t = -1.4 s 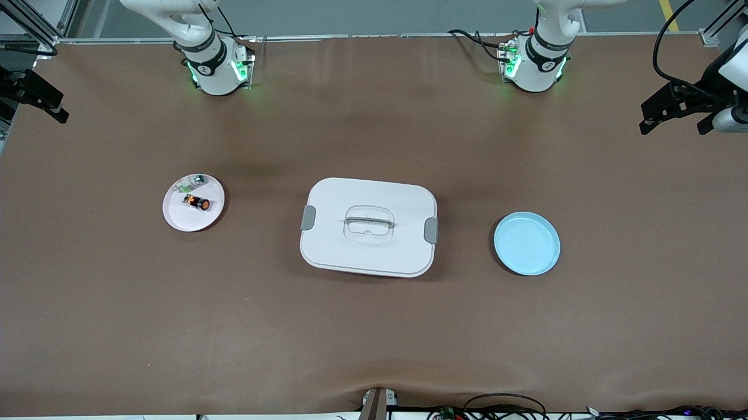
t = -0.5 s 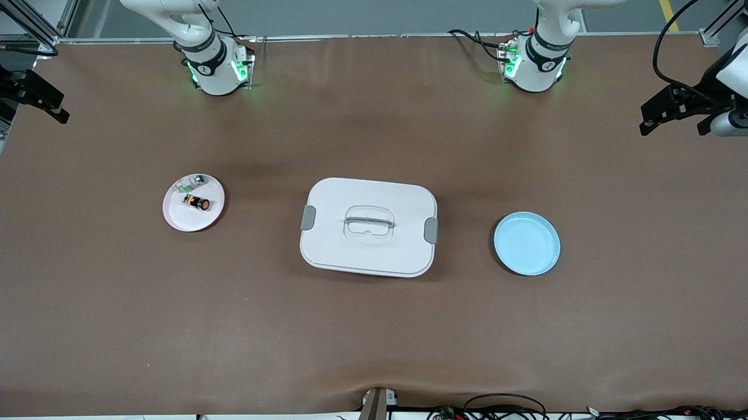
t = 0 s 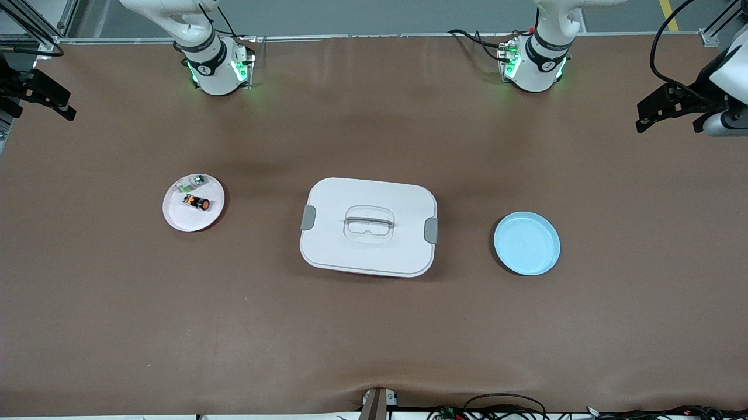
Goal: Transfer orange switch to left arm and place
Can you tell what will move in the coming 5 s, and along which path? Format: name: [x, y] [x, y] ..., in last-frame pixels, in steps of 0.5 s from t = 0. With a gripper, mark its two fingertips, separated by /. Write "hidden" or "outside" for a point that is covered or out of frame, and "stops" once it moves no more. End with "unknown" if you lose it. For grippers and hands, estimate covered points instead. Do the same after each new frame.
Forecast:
robot's right gripper: [23, 114]/[72, 116] [48, 124]/[93, 126] [93, 156]/[132, 158] [130, 174]/[163, 178] [152, 188]/[181, 193] [165, 197]/[193, 202] [172, 196]/[199, 201] [177, 197]/[204, 202] [179, 200]/[206, 205] [185, 203]/[206, 207] [186, 204]/[206, 207]

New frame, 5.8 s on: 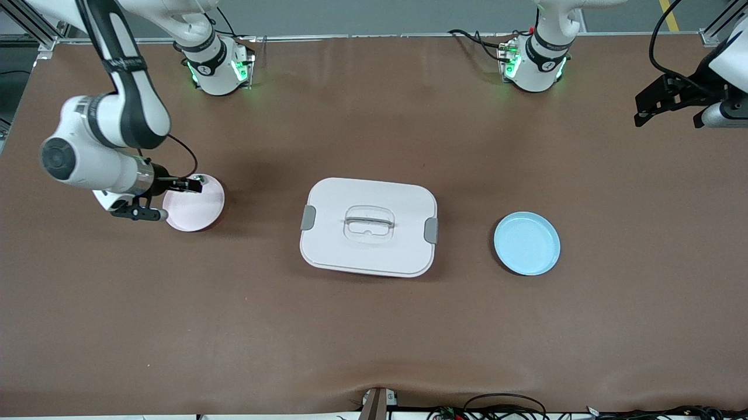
orange and black switch: [193, 186] [185, 170] [245, 152] [319, 142] [365, 147] [392, 153] [403, 157] [403, 158] [404, 158] [408, 161] [427, 174]
robot's left gripper: [639, 123]/[693, 124] [639, 122]/[694, 123] [621, 118]/[672, 123] [574, 109]/[615, 119] [519, 120]/[554, 134] [451, 119]/[485, 138] [424, 136]/[456, 153] [408, 154]/[435, 168] [396, 156]/[418, 167] [389, 160]/[403, 166] [394, 163]/[409, 169]
robot's right gripper: [176, 187]/[198, 189] [161, 167]/[186, 172] [230, 139]/[255, 152] [310, 131]/[330, 149] [362, 140]/[376, 163] [403, 148]/[415, 173] [403, 152]/[414, 177] stops

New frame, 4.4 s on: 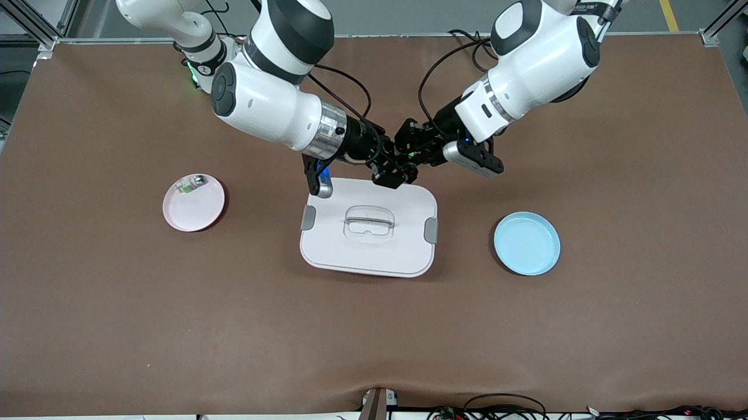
orange and black switch: [404, 159] [424, 172] [448, 185] [502, 199] [544, 222] [539, 239] [532, 245] [526, 251] stops
robot's left gripper: [389, 160]/[403, 166] [391, 162]/[406, 168] [432, 176]/[448, 182] [498, 192]/[515, 199] [551, 214]/[564, 227] [542, 237]/[549, 251] [531, 245]/[536, 258] [533, 239]/[543, 264] [549, 239]/[572, 268] [563, 231]/[606, 245] [585, 208]/[633, 205]
robot's right gripper: [402, 153]/[413, 178] [405, 155]/[415, 180] [401, 149]/[416, 182] [358, 142]/[379, 172] [260, 134]/[291, 153] [189, 129]/[226, 134] [102, 140]/[142, 137] [48, 138]/[91, 137] [18, 137]/[66, 137] [12, 136]/[61, 135] [16, 128]/[64, 127]

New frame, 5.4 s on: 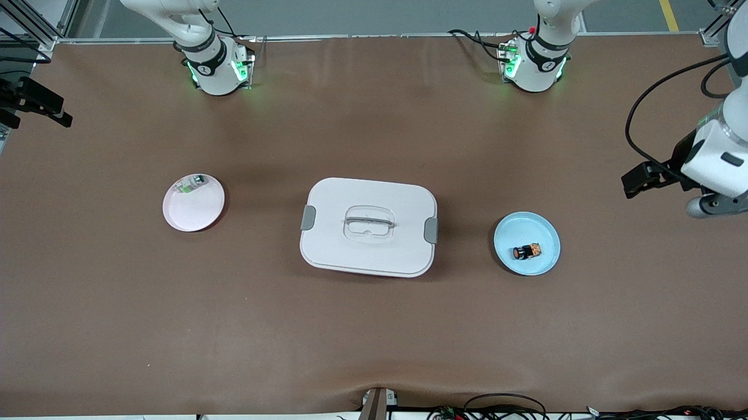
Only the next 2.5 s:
robot's left gripper: [630, 193]/[682, 186] [640, 165]/[695, 162] [621, 142]/[672, 141] stops

